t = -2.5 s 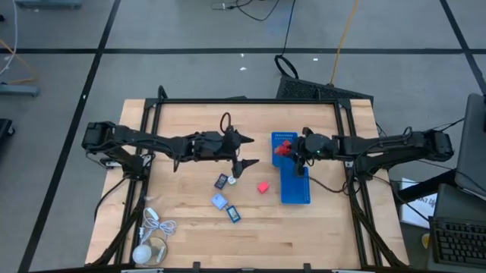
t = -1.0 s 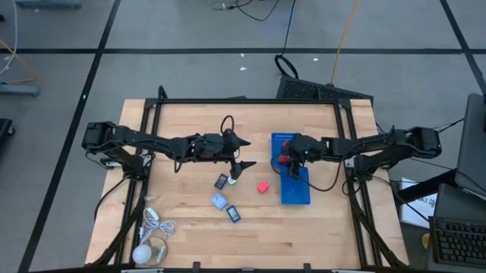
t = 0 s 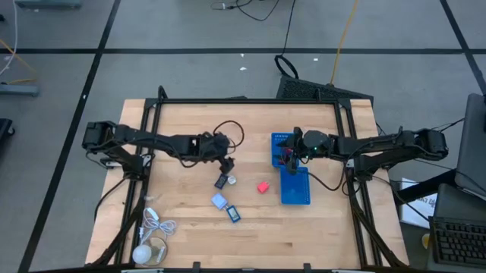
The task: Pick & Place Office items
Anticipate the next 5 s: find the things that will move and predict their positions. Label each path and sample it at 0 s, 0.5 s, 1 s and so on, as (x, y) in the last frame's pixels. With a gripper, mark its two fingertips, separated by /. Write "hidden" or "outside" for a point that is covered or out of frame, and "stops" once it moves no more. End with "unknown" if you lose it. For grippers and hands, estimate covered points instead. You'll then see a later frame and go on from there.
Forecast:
robot's left gripper: (223, 145)/(234, 158) (208, 138)/(223, 147) (210, 135)/(222, 147) (212, 137)/(222, 149) (218, 142)/(222, 147) (231, 143)/(232, 145) (245, 158)/(246, 160) (247, 160)/(248, 162) stops
robot's right gripper: (272, 154)/(275, 144) (272, 154)/(275, 144) (272, 154)/(274, 144) (272, 154)/(274, 144) (272, 154)/(274, 144) (272, 153)/(274, 144) (260, 154)/(262, 143) (252, 160)/(253, 148) (249, 162)/(249, 151) (249, 159)/(249, 156) (250, 161)/(249, 158)

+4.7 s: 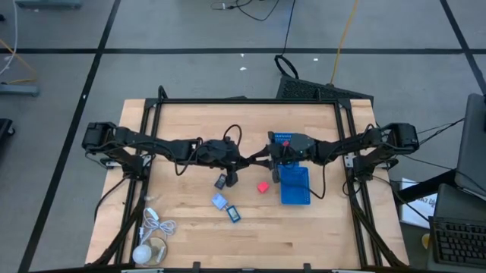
black digital thermometer: (250, 160) (248, 162) (254, 172) (277, 184) (293, 192) stops
robot's left gripper: (248, 160)/(249, 164) (249, 158)/(251, 166) (238, 150)/(239, 165) (230, 155)/(229, 172) (226, 151)/(225, 167) (225, 150)/(225, 166) (226, 151)/(226, 166) (221, 154)/(223, 167) (203, 143)/(213, 149) (202, 143)/(213, 147) (214, 152)/(223, 156)
robot's right gripper: (250, 161)/(249, 157) (250, 161)/(250, 158) (256, 165)/(256, 162) (284, 181)/(283, 178) (296, 190)/(295, 187) (296, 192)/(295, 188) (288, 189)/(287, 184) (275, 178)/(273, 172) (272, 170)/(271, 163) (267, 172)/(265, 165) (267, 171)/(265, 165)

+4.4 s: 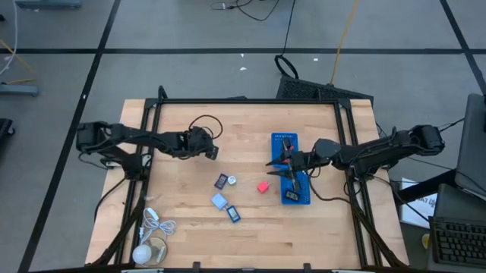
robot's left gripper: (200, 144)/(212, 147) (209, 151)/(220, 155) (231, 144)/(238, 150) (219, 144)/(228, 150) (222, 150)/(230, 157) (220, 156)/(229, 163) (207, 152)/(218, 157) (207, 155)/(219, 160) (211, 160)/(222, 165) (212, 160)/(217, 163) (222, 159)/(225, 164)

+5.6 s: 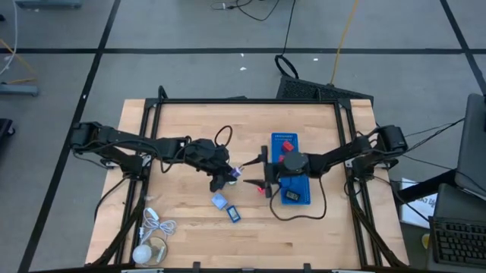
robot's left gripper: (236, 173)/(236, 178) (237, 180)/(237, 185) (237, 179)/(238, 184) (237, 179)/(238, 184) (237, 179)/(238, 184) (237, 176)/(238, 182) (238, 175)/(238, 182) (233, 164)/(233, 173) (228, 155)/(228, 166) (214, 149)/(215, 158) (212, 144)/(214, 152)
robot's right gripper: (243, 179)/(241, 165) (236, 183)/(235, 171) (235, 185)/(234, 172) (235, 185)/(234, 173) (235, 184)/(234, 173) (236, 184)/(234, 173) (235, 182)/(235, 175) (236, 185)/(235, 178) (243, 181)/(242, 173) (280, 176)/(280, 169) (292, 158)/(294, 152)

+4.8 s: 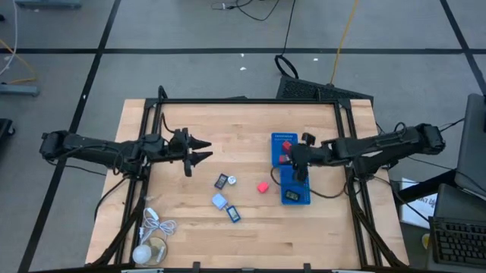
robot's left gripper: (212, 145)/(213, 152) (212, 144)/(214, 153) (212, 144)/(214, 153) (212, 146)/(213, 153) (212, 145)/(214, 154) (212, 145)/(214, 153) (212, 146)/(213, 152) (216, 146)/(218, 156) (219, 144)/(220, 159) stops
robot's right gripper: (288, 161)/(289, 155) (295, 160)/(297, 154) (294, 164)/(295, 157) (292, 164)/(295, 156) (290, 161)/(292, 154) (272, 150)/(274, 142) (264, 149)/(266, 140) (266, 149)/(268, 140) (268, 136)/(271, 128) (267, 143)/(268, 135) (262, 185)/(260, 176)

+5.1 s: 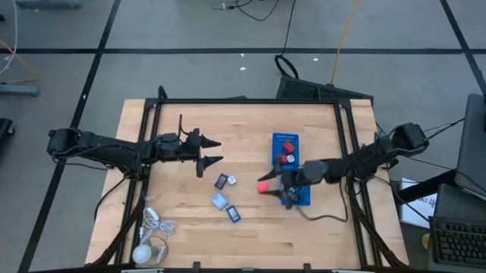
pinkish-red square block: (263, 187) hidden hidden hidden hidden hidden hidden hidden (284, 178) (284, 163) (286, 149)
robot's right gripper: (259, 192)/(257, 181) (255, 196)/(253, 184) (262, 195)/(259, 184) (262, 195)/(260, 186) (255, 194)/(253, 186) (263, 179)/(263, 171) (290, 190)/(290, 183) (284, 190)/(285, 183) (280, 190)/(281, 183) (278, 159)/(280, 152) (283, 139)/(285, 133)

